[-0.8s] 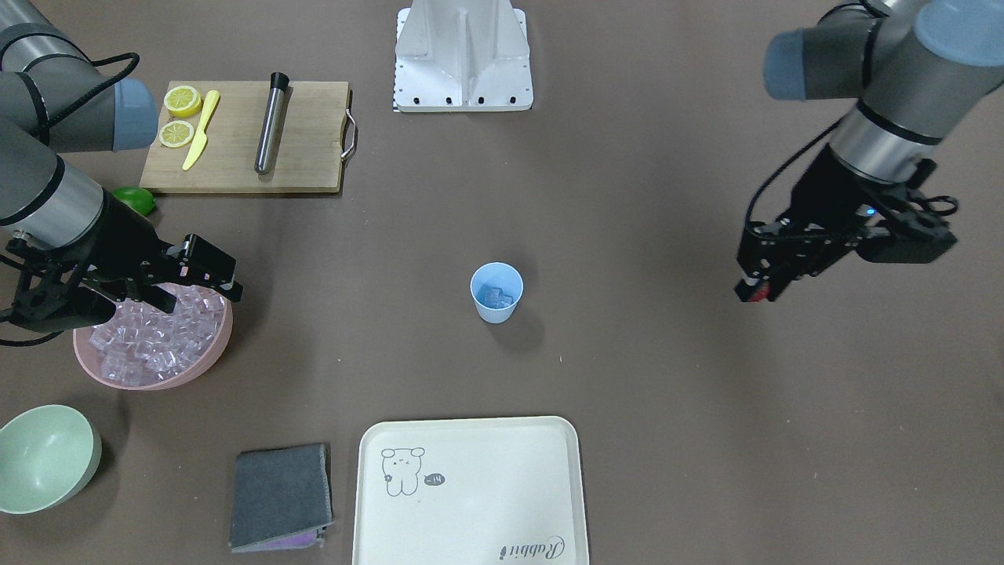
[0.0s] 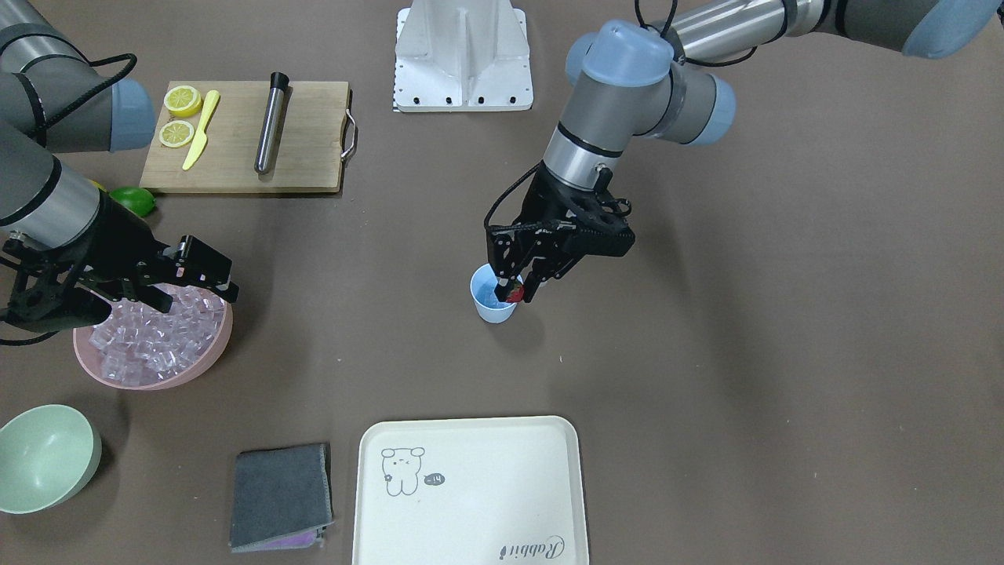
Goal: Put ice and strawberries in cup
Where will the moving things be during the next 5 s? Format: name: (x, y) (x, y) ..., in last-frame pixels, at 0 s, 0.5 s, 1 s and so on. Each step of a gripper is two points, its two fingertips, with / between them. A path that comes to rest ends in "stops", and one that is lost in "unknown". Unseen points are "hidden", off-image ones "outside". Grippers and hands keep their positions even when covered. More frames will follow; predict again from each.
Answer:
red strawberry: (513, 292) (509, 288) (506, 285) (502, 281) (495, 291) stops
robot's left gripper: (523, 297)/(501, 297) (502, 309)/(481, 308) (512, 299)/(491, 298) (512, 289)/(490, 288) (524, 281)/(474, 276) (612, 294)/(551, 284) (851, 314)/(777, 294) outside/(959, 286) outside outside outside
robot's right gripper: (236, 298)/(174, 308) (235, 300)/(173, 309) (236, 300)/(174, 309) (235, 300)/(174, 309) (232, 300)/(171, 309) (182, 315)/(117, 323) (40, 325)/outside outside outside outside outside

